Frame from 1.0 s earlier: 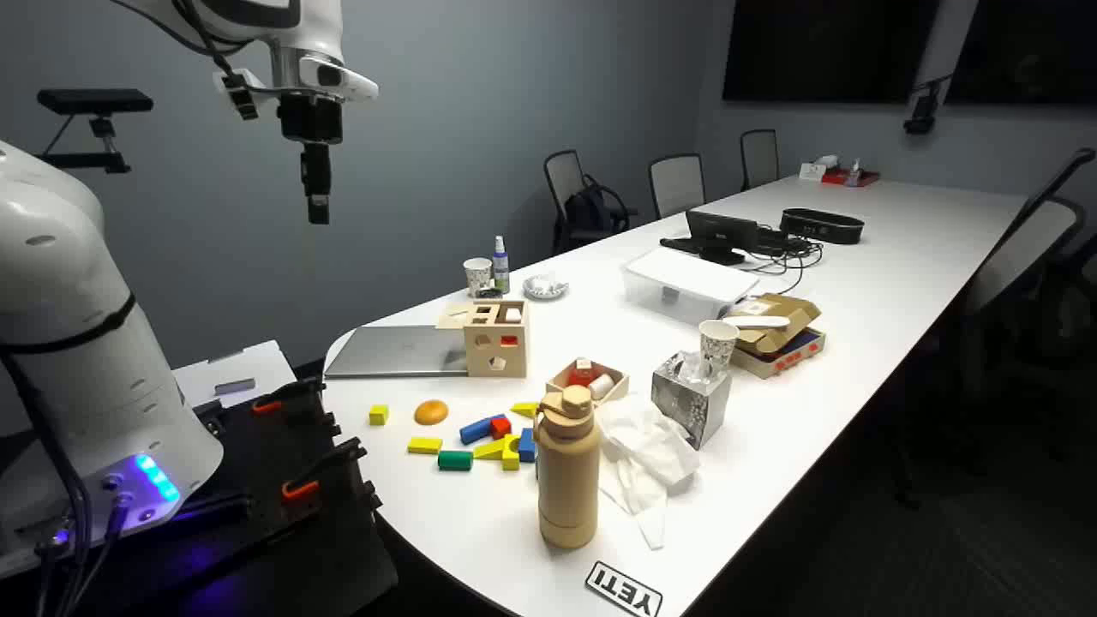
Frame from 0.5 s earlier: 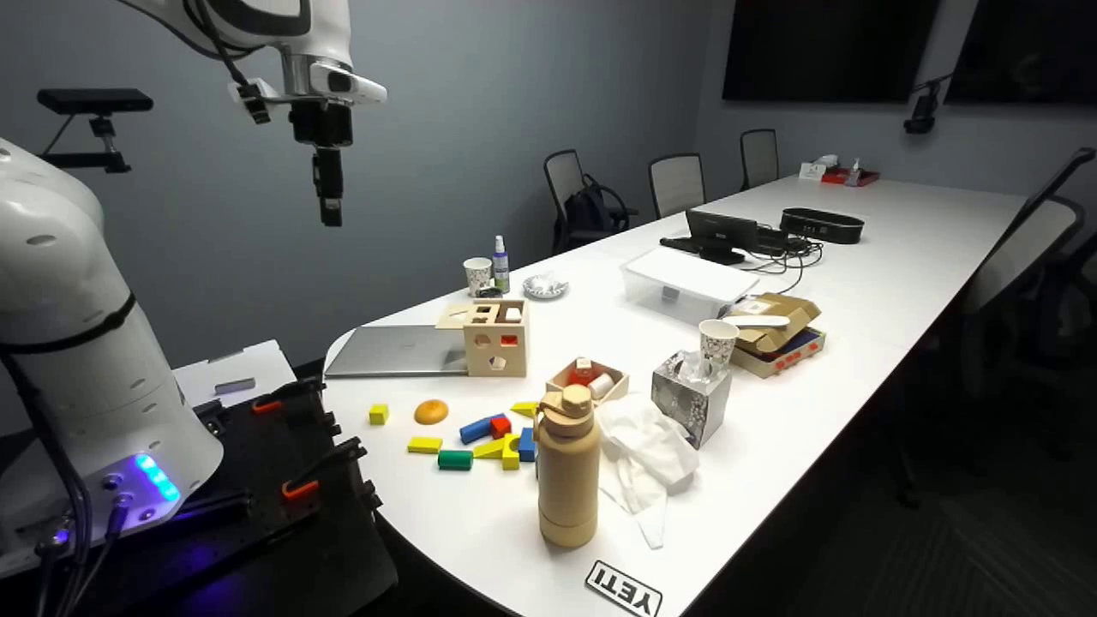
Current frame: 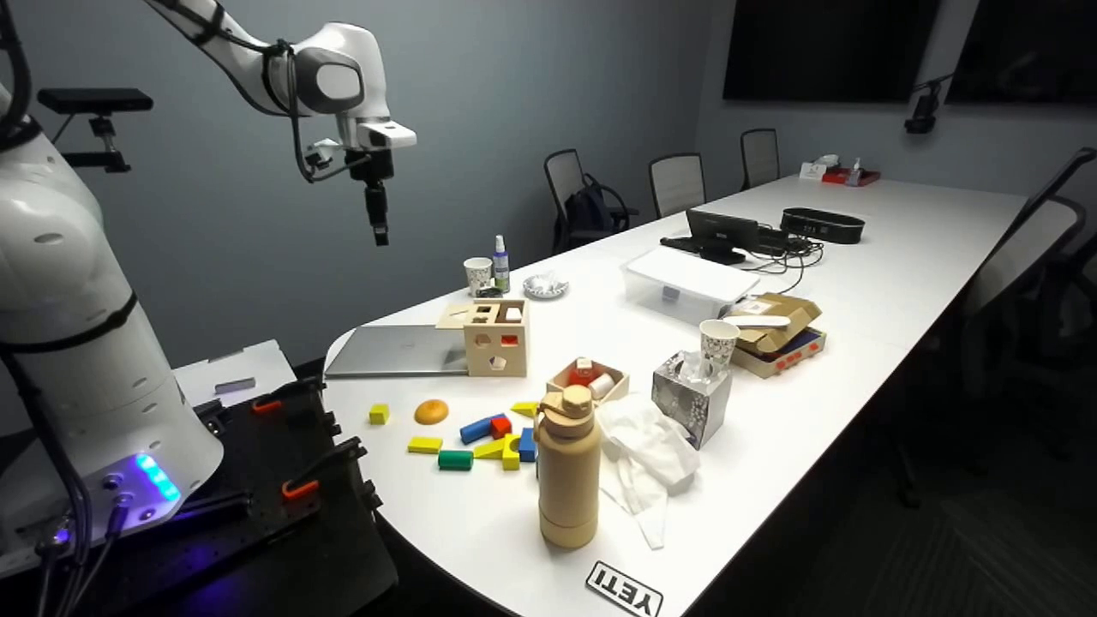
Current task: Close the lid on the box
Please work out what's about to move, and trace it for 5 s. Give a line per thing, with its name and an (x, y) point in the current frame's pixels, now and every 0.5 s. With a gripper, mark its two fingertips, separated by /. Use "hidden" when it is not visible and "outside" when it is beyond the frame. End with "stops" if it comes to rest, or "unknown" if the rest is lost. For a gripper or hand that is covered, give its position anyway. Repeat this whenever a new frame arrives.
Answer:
wooden lid with shape cutouts: (468, 315) (468, 315) (468, 315) (468, 315) (468, 315) (475, 315) (485, 315) (495, 315) stops
gripper: (385, 244)/(383, 231) (420, 277)/(423, 261) (425, 304)/(432, 287) (419, 321)/(429, 304) (423, 328)/(435, 311) (430, 329)/(446, 314) (441, 330)/(458, 315) (451, 326)/(468, 311) (454, 325)/(472, 310) (451, 309)/(468, 295) (450, 280)/(467, 269)

